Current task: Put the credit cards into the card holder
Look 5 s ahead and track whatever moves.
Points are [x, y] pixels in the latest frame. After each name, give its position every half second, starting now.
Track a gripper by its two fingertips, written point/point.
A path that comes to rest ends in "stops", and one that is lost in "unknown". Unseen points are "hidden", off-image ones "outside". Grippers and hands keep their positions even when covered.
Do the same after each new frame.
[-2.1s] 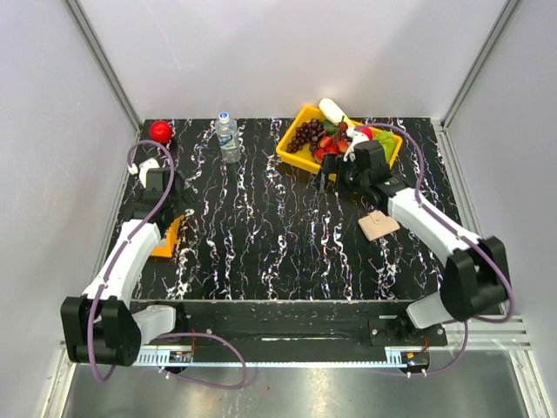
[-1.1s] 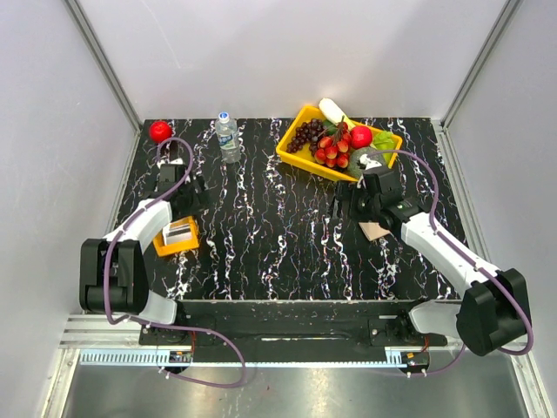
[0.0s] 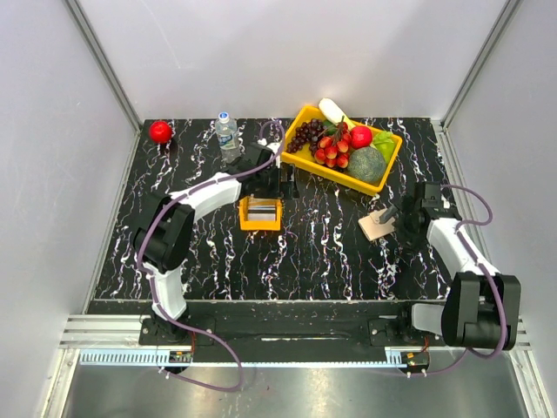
beige card holder: [379, 225] [379, 225] [367, 227] [348, 224] [333, 214] [331, 209] [333, 202] [333, 199] [326, 209] [318, 220] [317, 226]
robot's left gripper: [276, 196]/[298, 196] [271, 195]/[295, 196] [268, 199]/[292, 200] [290, 210]/[311, 213] [311, 212]/[324, 214] [321, 220]/[321, 220] [324, 213]/[324, 213] [318, 214]/[325, 218] [286, 199]/[302, 213] [301, 219]/[311, 235] [305, 218]/[315, 233]
robot's right gripper: [383, 223]/[403, 243] [379, 227]/[389, 238] [376, 233]/[376, 233] [359, 232]/[359, 232] [344, 217]/[344, 217] [342, 212]/[342, 212] [337, 206]/[343, 211] [337, 204]/[337, 204] [325, 223]/[325, 223] [323, 224]/[323, 224] [321, 229]/[321, 229]

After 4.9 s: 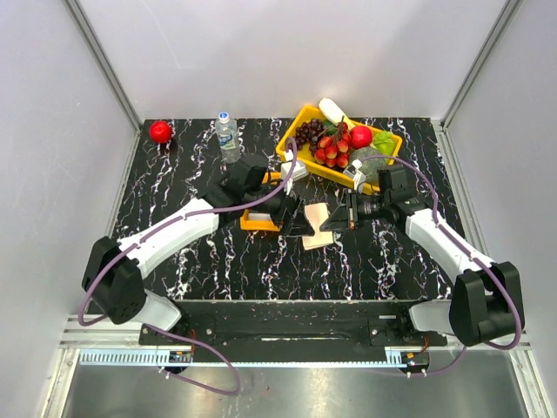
beige card holder: [317, 226] [319, 227] [319, 229] [320, 231] [320, 237] [318, 244] [301, 266] [289, 281] [289, 281] [288, 280] [287, 265]
robot's left gripper: [305, 216]/[315, 232] [305, 224]/[314, 238] [309, 231]/[311, 233] [313, 233]/[313, 233] [322, 239]/[322, 239] [310, 251]/[310, 251] [295, 263]/[295, 263] [283, 231]/[299, 240] [246, 267]/[270, 269] [231, 258]/[258, 255] [219, 226]/[245, 217]
robot's right gripper: [321, 229]/[321, 229] [322, 228]/[322, 228] [322, 231]/[322, 231] [322, 232]/[322, 232] [325, 233]/[325, 233] [322, 238]/[327, 240] [323, 231]/[335, 234] [320, 231]/[331, 235] [302, 269]/[313, 271] [297, 278]/[297, 278] [289, 259]/[296, 261]

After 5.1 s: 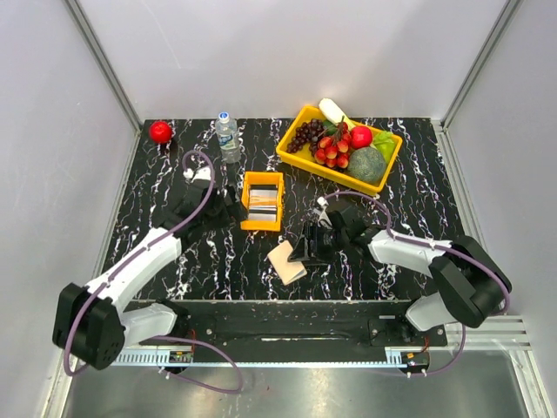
small orange bin with cards: [262, 201] [262, 201] [262, 201] [262, 201] [262, 201] [270, 202] [304, 211] [327, 216] stops
robot's left gripper: [220, 220]/[246, 212] [220, 209]/[246, 201] [210, 204]/[236, 195] [214, 198]/[239, 189] [226, 206]/[249, 198] [247, 202]/[266, 197] [286, 204]/[304, 204] [306, 207]/[324, 208] [289, 206]/[308, 206] [291, 219]/[304, 220] [300, 214]/[308, 214]
robot's right gripper: [289, 259]/[301, 262] [285, 204]/[307, 205] [280, 186]/[303, 188] [277, 178]/[299, 181] [280, 188]/[299, 191] [287, 192]/[306, 195] [321, 216]/[340, 220] [344, 214]/[366, 219] [329, 208]/[342, 206] [324, 216]/[337, 213] [323, 221]/[332, 219]

